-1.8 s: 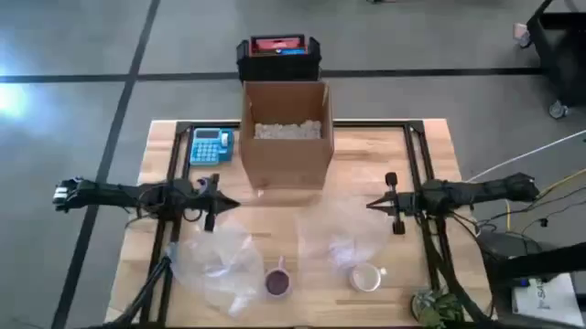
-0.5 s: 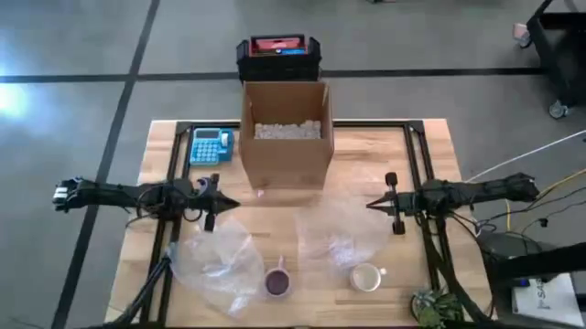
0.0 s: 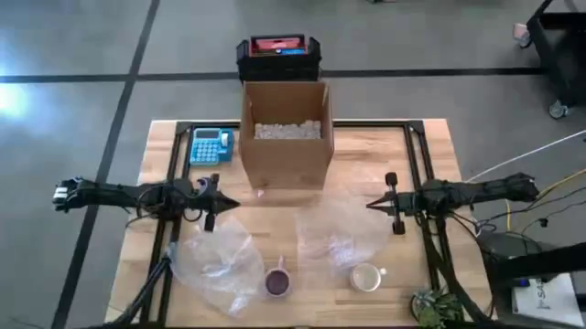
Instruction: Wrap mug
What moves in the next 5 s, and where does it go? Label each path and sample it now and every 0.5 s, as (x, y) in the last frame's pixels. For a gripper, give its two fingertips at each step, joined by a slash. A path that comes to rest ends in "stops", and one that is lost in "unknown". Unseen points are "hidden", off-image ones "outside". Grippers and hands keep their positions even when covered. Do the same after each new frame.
purple mug: (277, 281) (277, 281) (277, 281) (277, 281) (277, 281) (277, 281) (277, 281) (277, 281) (277, 281) (281, 276) (293, 252)
left gripper: (241, 204)/(241, 204) (241, 204)/(241, 204) (241, 204)/(241, 204) (240, 195)/(240, 194) (244, 188)/(244, 187) (253, 218)/(257, 214) (262, 247)/(270, 241) (270, 276)/(282, 268) (274, 278)/(282, 273) (279, 272)/(283, 268) (291, 249)/(295, 245)

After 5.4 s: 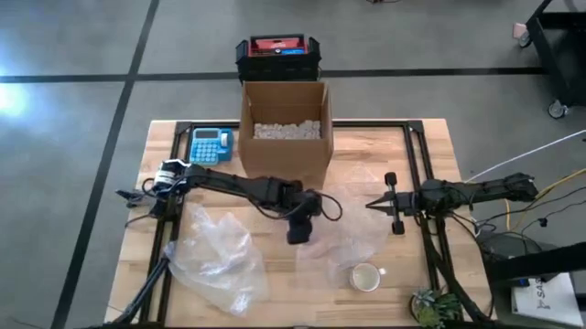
clear bubble wrap sheet: (219, 264) (219, 264) (219, 264) (219, 264) (242, 262) (271, 260) (284, 253) (273, 239) (264, 228) (261, 223) (259, 220)
left gripper: (305, 222)/(307, 218) (305, 224)/(309, 212) (256, 264)/(270, 248) (228, 280)/(246, 263) (237, 273)/(249, 261) (252, 263)/(258, 257) (257, 253)/(259, 251) (247, 243)/(249, 241) (239, 234)/(241, 232) (239, 230)/(241, 228) (238, 228)/(240, 227)
right gripper: (366, 206)/(366, 207) (366, 206)/(366, 207) (366, 206)/(366, 207) (366, 206)/(366, 207) (366, 206)/(366, 207) (366, 206)/(366, 207) (366, 205)/(366, 206) (367, 204)/(367, 206) (368, 200)/(368, 202) (351, 207)/(354, 218) (319, 229)/(324, 244)

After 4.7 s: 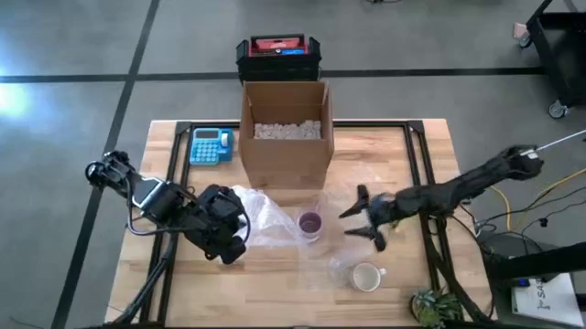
clear bubble wrap sheet: (260, 220) (259, 220) (249, 236) (243, 253) (261, 289) (261, 285) (262, 257) (250, 249) (249, 249) (251, 246) (250, 242)
left gripper: (238, 228)/(240, 227) (238, 228)/(240, 227) (217, 236)/(219, 234) (197, 243)/(199, 241) (219, 279)/(221, 277) (222, 259)/(223, 257) (224, 257)/(226, 255) (207, 235)/(223, 220) (211, 284)/(228, 271) (220, 276)/(237, 256) (233, 253)/(246, 229)
right gripper: (339, 217)/(344, 232) (306, 238)/(311, 251) (320, 251)/(322, 257) (346, 269)/(348, 271) (372, 283)/(374, 284) (356, 260)/(358, 261) (342, 242)/(344, 244) (337, 227)/(344, 239) (317, 271)/(323, 283) (303, 273)/(312, 286) (294, 271)/(298, 278)

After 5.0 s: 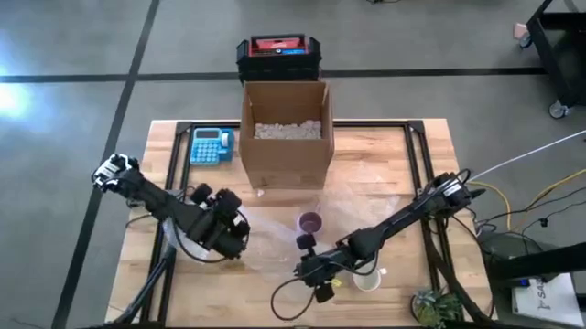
purple mug: (309, 225) (310, 223) (311, 223) (311, 223) (311, 223) (311, 223) (311, 223) (311, 223) hidden hidden (276, 250)
clear bubble wrap sheet: (250, 242) (251, 241) (259, 266) (263, 278) (254, 274) (252, 273) (250, 272) (250, 269) stops
white mug: (366, 277) (366, 277) (374, 277) stops
left gripper: (233, 253)/(246, 229) (229, 257)/(233, 253) (228, 268)/(230, 266) (229, 277)/(234, 271) (223, 271)/(239, 251) (218, 280)/(234, 262) (214, 290)/(229, 273) (217, 285)/(222, 280) stops
right gripper: (294, 271)/(298, 278) (307, 276)/(309, 279) (326, 285)/(328, 287) (325, 283)/(327, 285) (326, 286)/(329, 289) (323, 279)/(328, 287) (320, 272)/(327, 285) (312, 242)/(320, 257) (303, 227)/(308, 238) (298, 229)/(300, 234) (280, 249)/(284, 254)

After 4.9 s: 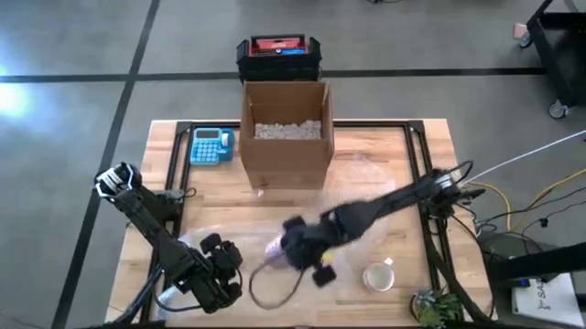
purple mug: (278, 249) (268, 253) (259, 256) stops
clear bubble wrap sheet: (250, 265) (250, 264) (250, 263) (250, 263) (250, 263) (249, 263) (248, 263) (243, 263) (235, 263) (229, 263) (226, 263)
left gripper: (220, 283)/(223, 281) (221, 284)/(224, 282) (223, 285)/(225, 282) (223, 285)/(225, 282) (224, 285)/(226, 282) (224, 285)/(227, 282) (225, 285)/(228, 282) (227, 285)/(230, 282) (229, 284)/(232, 282) (235, 281)/(238, 278) (243, 276)/(246, 273)
right gripper: (283, 248)/(286, 252) (271, 252)/(275, 260) (269, 254)/(275, 266) (303, 247)/(312, 262) (316, 254)/(323, 266) (319, 256)/(324, 264) (322, 258)/(325, 262) (309, 260)/(311, 263) (286, 263)/(288, 265) (262, 257)/(264, 260) (260, 249)/(262, 253)

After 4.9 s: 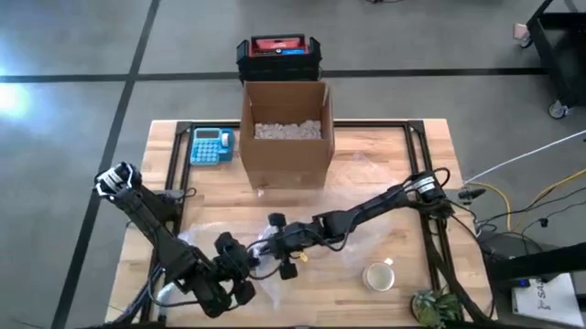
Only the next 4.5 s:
left gripper: (242, 277)/(244, 274) (248, 270)/(250, 268) (251, 268)/(253, 265) (251, 269)/(254, 266) (249, 276)/(255, 270) (251, 268)/(255, 265) (252, 266)/(255, 264) (253, 267)/(255, 264) (249, 267)/(254, 261) (243, 262)/(250, 252)
right gripper: (258, 250)/(260, 253) (269, 243)/(272, 253) (280, 237)/(286, 252) (265, 250)/(269, 257) (262, 253)/(264, 257) (262, 251)/(265, 258) (261, 246)/(266, 256) (263, 247)/(267, 255) (266, 256)/(268, 259) (266, 256)/(267, 259)

